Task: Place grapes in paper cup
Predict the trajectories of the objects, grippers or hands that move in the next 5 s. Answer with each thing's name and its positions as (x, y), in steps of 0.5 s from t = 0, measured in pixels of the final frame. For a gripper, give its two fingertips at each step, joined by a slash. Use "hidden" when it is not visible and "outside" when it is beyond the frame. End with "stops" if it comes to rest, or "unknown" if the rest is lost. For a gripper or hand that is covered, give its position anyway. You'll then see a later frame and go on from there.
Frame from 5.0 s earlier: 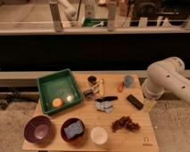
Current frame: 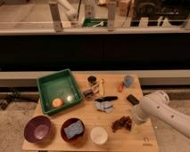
robot's right gripper: (133, 131)/(126, 110) (132, 131)/(126, 110) (132, 131)/(126, 110) (131, 131)/(125, 110) (131, 131)/(125, 110) (130, 131)/(124, 110) (129, 129)/(124, 111) (129, 128)/(125, 112) (129, 120)/(128, 117) (130, 121)/(128, 116) (130, 120)/(129, 116)

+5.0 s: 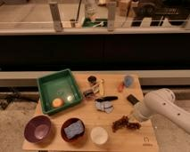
bunch of red grapes: (126, 124) (124, 124) (122, 124) (120, 124) (118, 124) (116, 124) (114, 123) (113, 123) (111, 123) (109, 123) (106, 118)
robot's right gripper: (130, 120)/(129, 116) (131, 118)/(130, 116) (131, 117)/(130, 115) (129, 114)/(129, 112) (125, 113)/(124, 110) (125, 114)/(123, 109) (119, 112)/(118, 110) (113, 114)/(112, 112) (109, 117)/(109, 115) (107, 118)/(106, 117) (106, 110)/(105, 108)

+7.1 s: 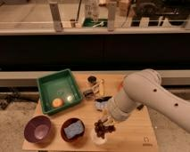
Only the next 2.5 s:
bunch of red grapes: (104, 129) (103, 130) (102, 132) (101, 133) stops
robot's right gripper: (105, 121)/(104, 119) (105, 123)/(104, 121) (104, 124)/(102, 122) (102, 124)/(101, 123) (104, 129)/(97, 119) (110, 134)/(93, 112)

